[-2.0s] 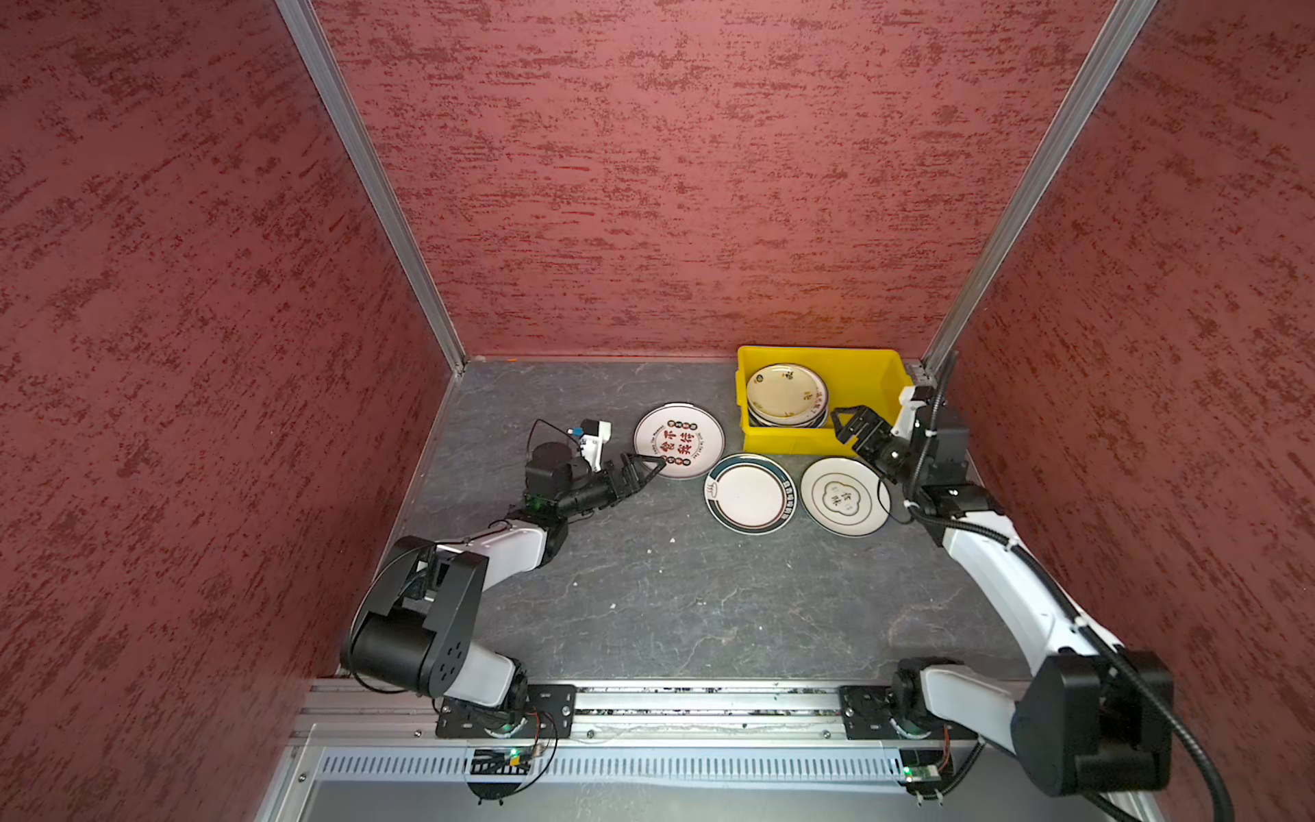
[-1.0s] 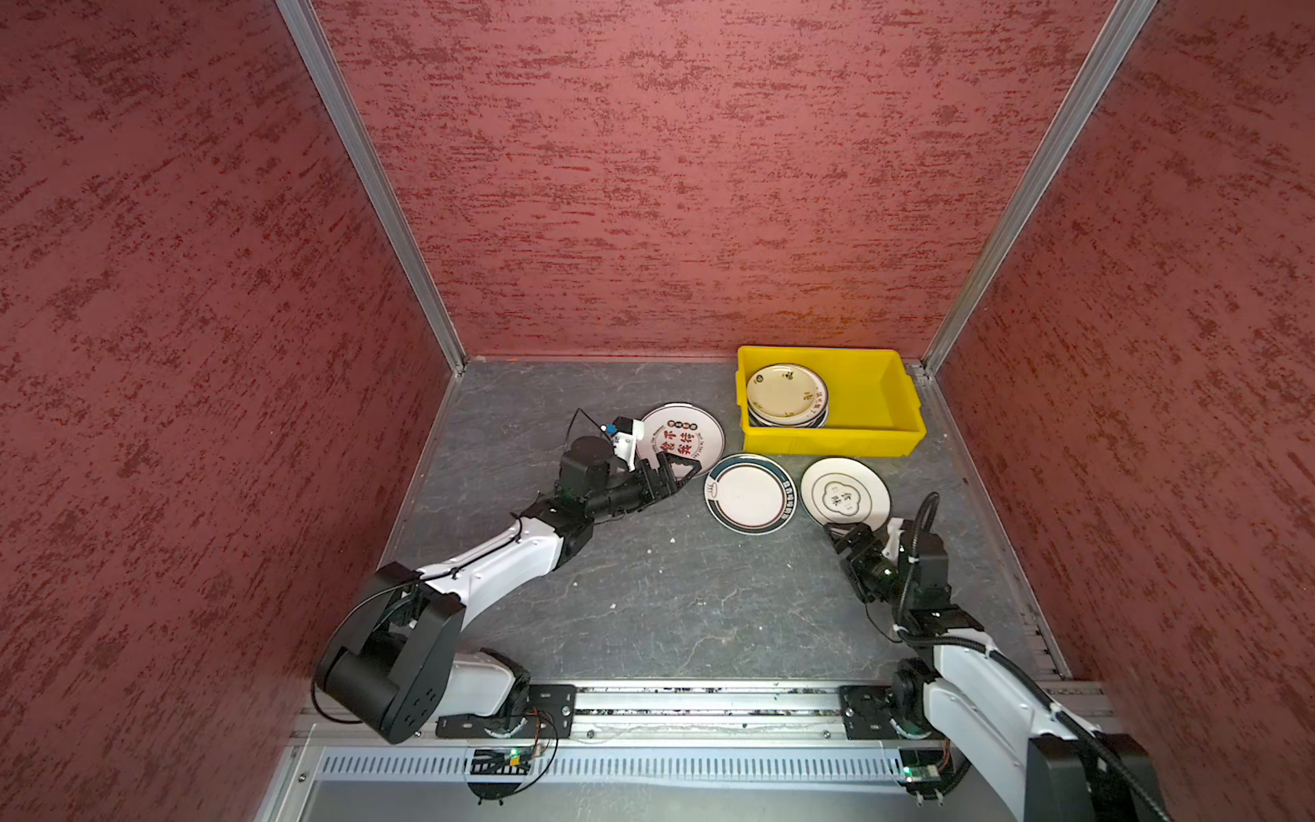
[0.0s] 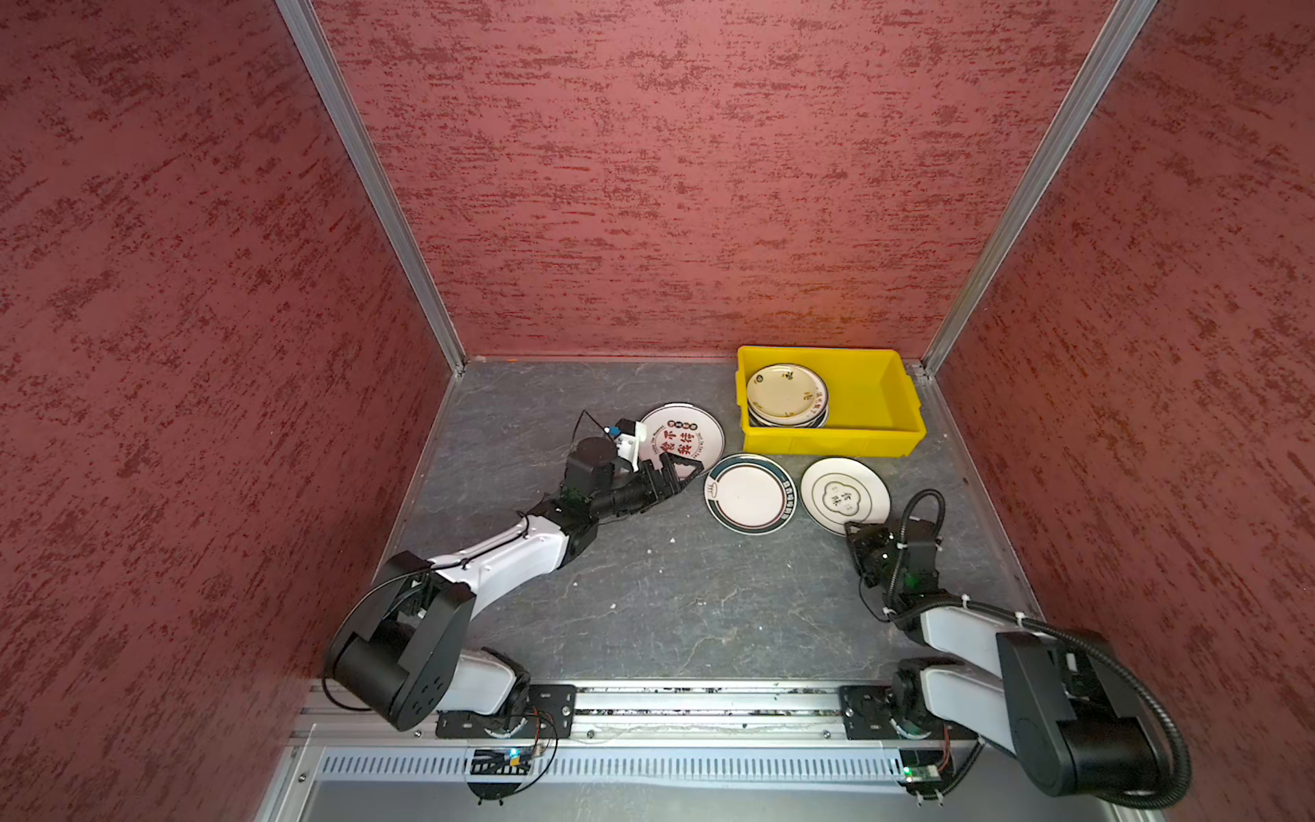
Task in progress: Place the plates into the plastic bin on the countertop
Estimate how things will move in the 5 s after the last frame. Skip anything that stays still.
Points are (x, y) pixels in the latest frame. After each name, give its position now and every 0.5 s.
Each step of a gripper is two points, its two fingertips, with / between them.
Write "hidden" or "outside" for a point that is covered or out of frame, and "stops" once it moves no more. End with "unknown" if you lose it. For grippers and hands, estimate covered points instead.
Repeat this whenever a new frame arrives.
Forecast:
white plate with thin black outline: (844, 495) (842, 491) (842, 489) (847, 489) (855, 499) (861, 510) (856, 501) (845, 485) (838, 456) (828, 411) (822, 372)
robot's right gripper: (848, 524)/(852, 537) (846, 517)/(849, 530) (849, 520)/(849, 523) (856, 521)/(857, 522) (866, 531)/(866, 532) (874, 542)/(875, 543) (873, 532)/(874, 533) (863, 519)/(864, 520) (857, 490)/(857, 491) (848, 443)/(849, 444) (842, 401)/(843, 402)

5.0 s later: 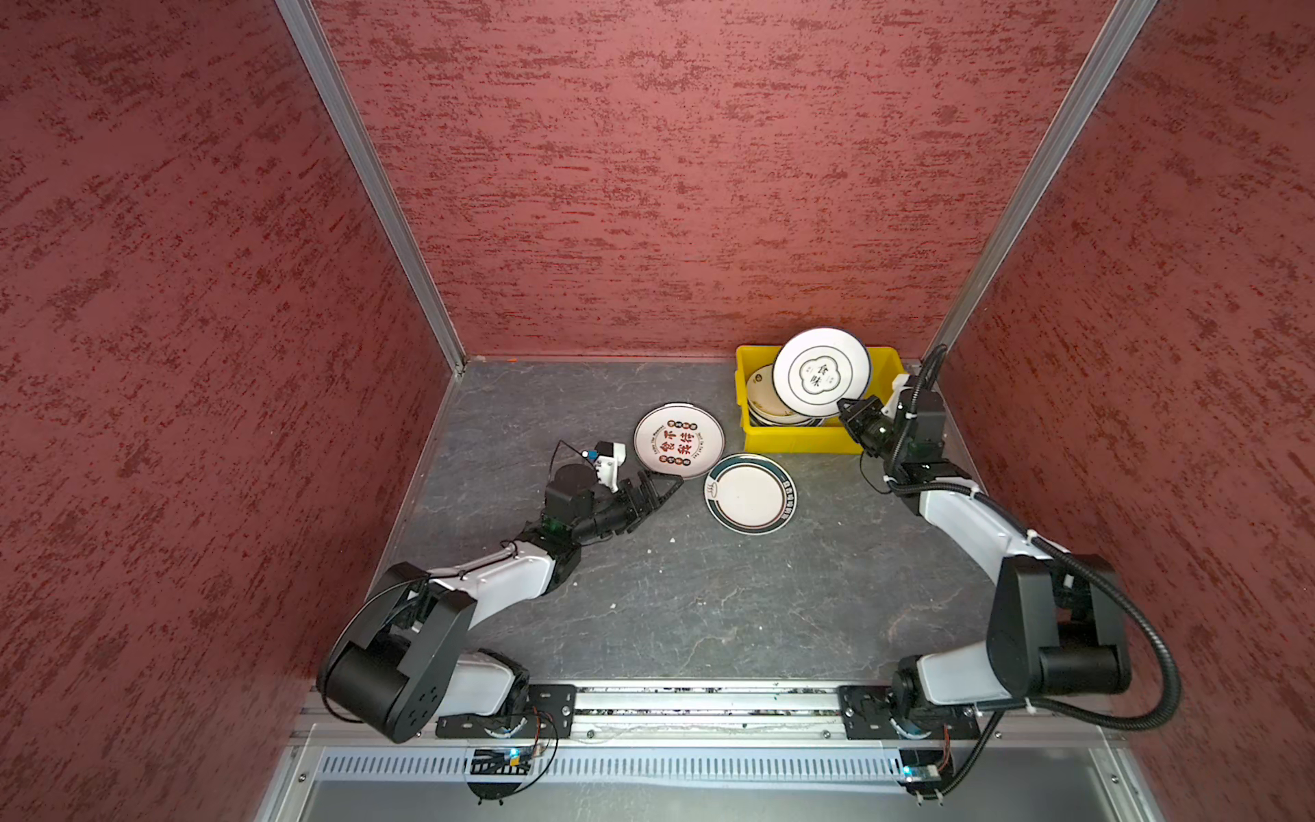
white plate with thin black outline: (822, 372) (808, 370) (801, 375) (789, 386) stops
robot's left gripper: (661, 499)/(681, 481) (650, 502)/(674, 483) (641, 502)/(667, 484) (640, 504)/(667, 486) (643, 512)/(671, 493) (659, 513)/(688, 493) (688, 516)/(705, 500) (711, 513)/(724, 502) (717, 510)/(723, 506) stops
robot's right gripper: (842, 401)/(843, 402) (829, 392)/(829, 393) (821, 399)/(821, 400) (803, 385)/(816, 400) (815, 372)/(844, 399) (826, 398)/(852, 424) (822, 445)/(838, 467) (822, 452)/(838, 474) stops

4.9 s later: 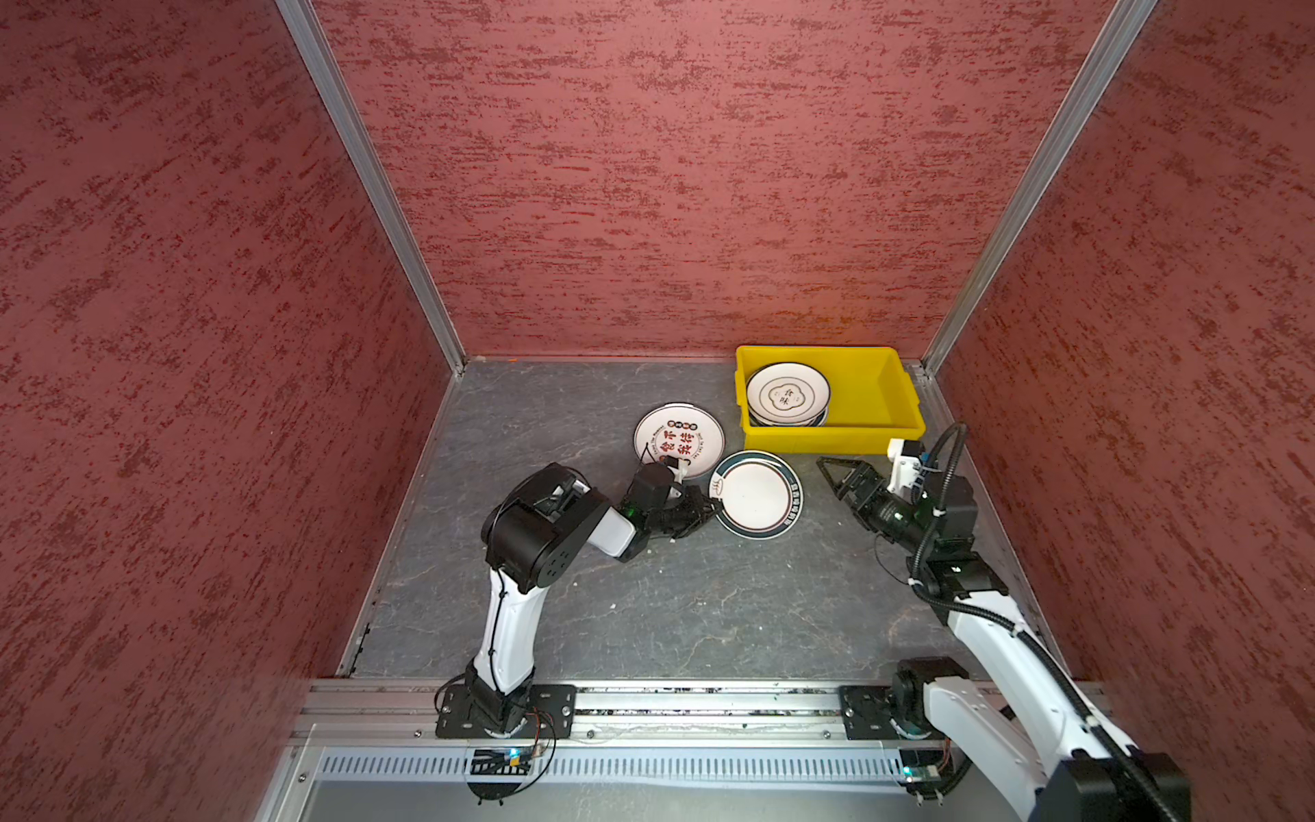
plate with dark green rim: (756, 495) (752, 499) (751, 482) (742, 456) (742, 460) (740, 456) (746, 455) (755, 460) (764, 455) (774, 417) (788, 381)
robot's left gripper: (722, 508)/(723, 507) (718, 514)/(719, 513) (715, 495)/(716, 495) (701, 472)/(702, 471) (701, 474)/(702, 474) (698, 469)/(699, 469) (706, 471)/(707, 471) (698, 473)/(716, 464) (660, 462)/(688, 448) (638, 470)/(666, 455) (599, 492)/(629, 477)
robot's right gripper: (819, 461)/(837, 483) (818, 466)/(836, 489) (817, 468)/(836, 490) (809, 467)/(823, 481) (793, 465)/(798, 468) (794, 460)/(801, 462) (791, 460)/(795, 461) (797, 463)/(797, 463) (804, 468)/(804, 468) (813, 422)/(814, 423) (824, 390)/(825, 391)

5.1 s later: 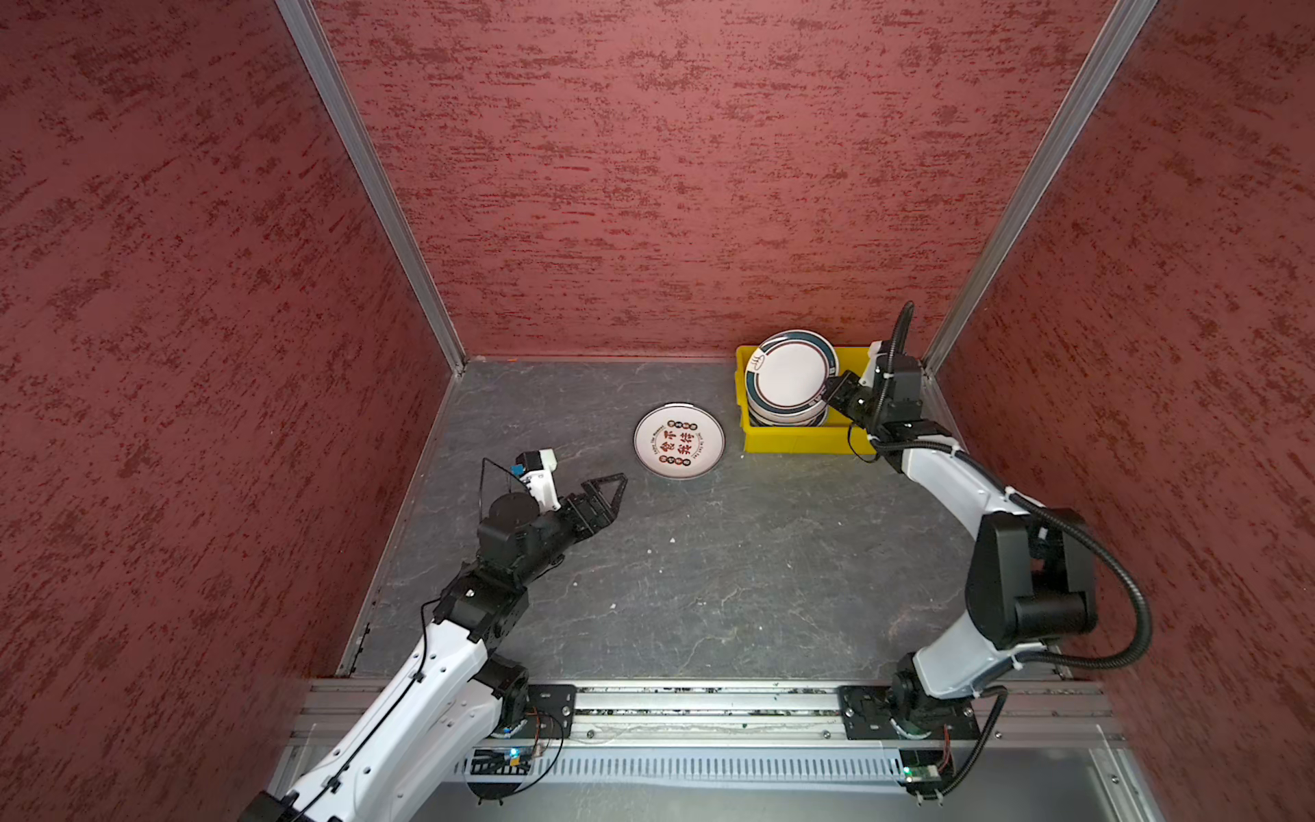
robot's left gripper: (594, 495)/(625, 478) (588, 499)/(620, 481) (589, 500)/(622, 480) (597, 493)/(626, 468) (608, 493)/(634, 465) (626, 488)/(647, 460) (647, 472)/(658, 455) (648, 468)/(652, 462) (647, 467)/(647, 466) (630, 472)/(630, 471) (613, 459)/(614, 458)
robot's right gripper: (829, 381)/(829, 381) (828, 386)/(829, 386) (813, 378)/(847, 402) (820, 383)/(846, 404) (823, 434)/(843, 451) (823, 439)/(843, 456) (824, 445)/(846, 461) (824, 448)/(847, 465) (824, 449)/(847, 466) (820, 454)/(842, 473) (765, 462)/(784, 479)

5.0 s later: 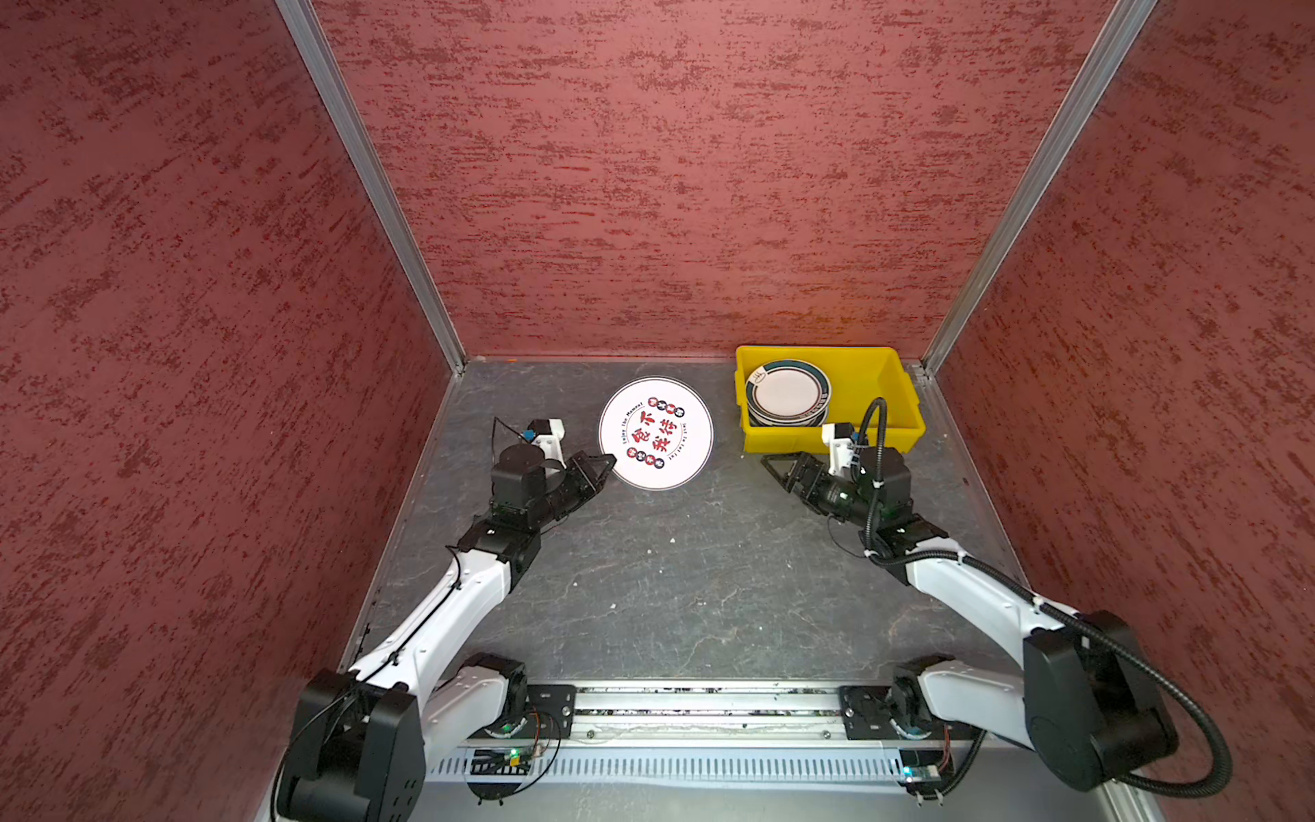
white plate with red characters: (655, 434) (660, 452) (676, 454) (677, 454) (688, 445) (730, 408) (795, 371) (795, 386) stops
robot's left gripper: (613, 459)/(613, 458) (618, 476)/(619, 476) (632, 476)/(633, 476) (633, 475)/(635, 474) (600, 478)/(626, 457) (595, 484)/(620, 461) (586, 491)/(611, 469) (576, 495)/(602, 472) (576, 497)/(603, 474) (570, 497)/(598, 473) (520, 480)/(565, 466)
robot's right gripper: (762, 459)/(782, 476) (735, 445)/(746, 453) (711, 451)/(720, 456) (717, 456)/(718, 456) (723, 454)/(724, 454) (771, 408)/(772, 409) (828, 384)/(829, 386) (828, 395)/(829, 396) (822, 389)/(831, 398) (831, 384)/(864, 410) (887, 441)/(932, 468)

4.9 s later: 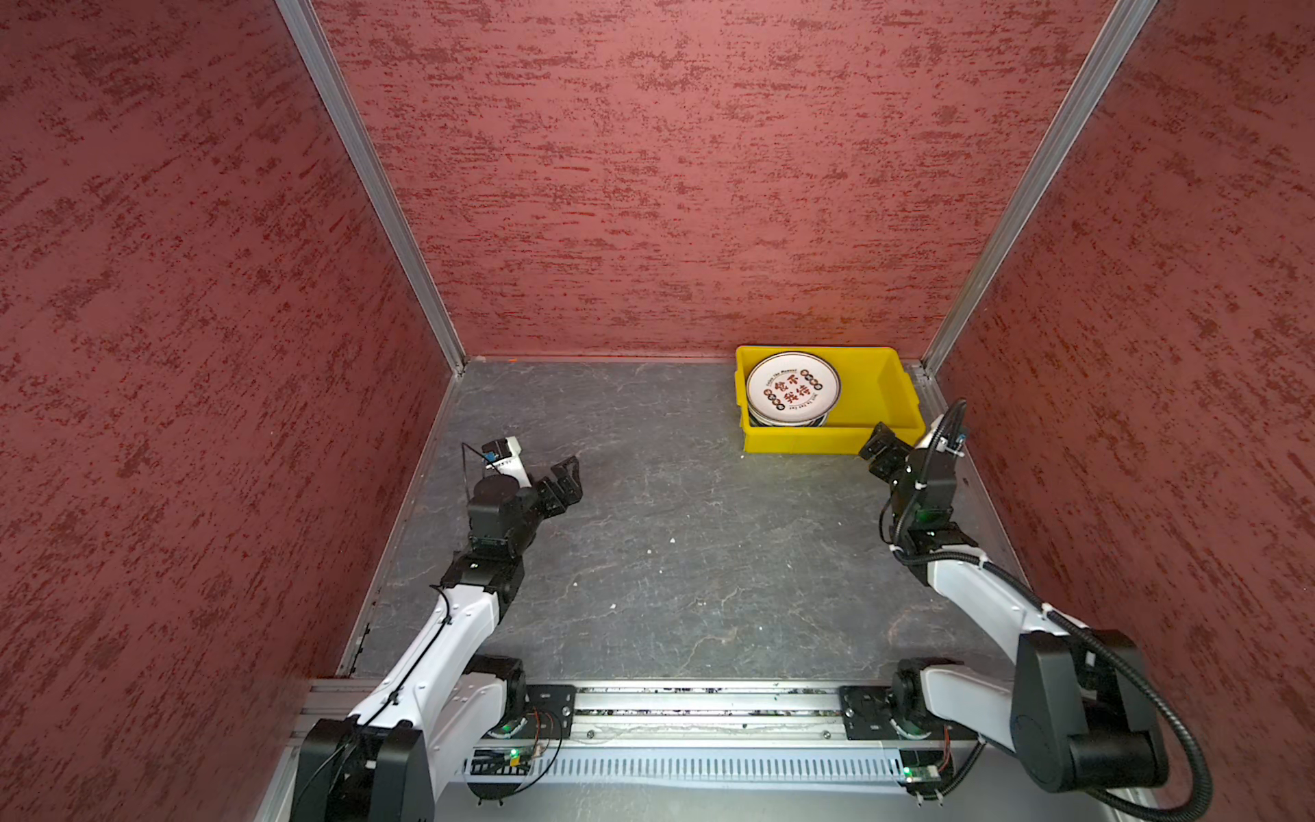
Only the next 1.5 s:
robot's left gripper: (533, 476)/(575, 460) (502, 478)/(551, 470) (511, 453)/(558, 448) (514, 455)/(561, 451)
robot's right gripper: (881, 425)/(924, 452) (897, 462)/(944, 490) (879, 452)/(929, 470) (871, 455)/(920, 469)

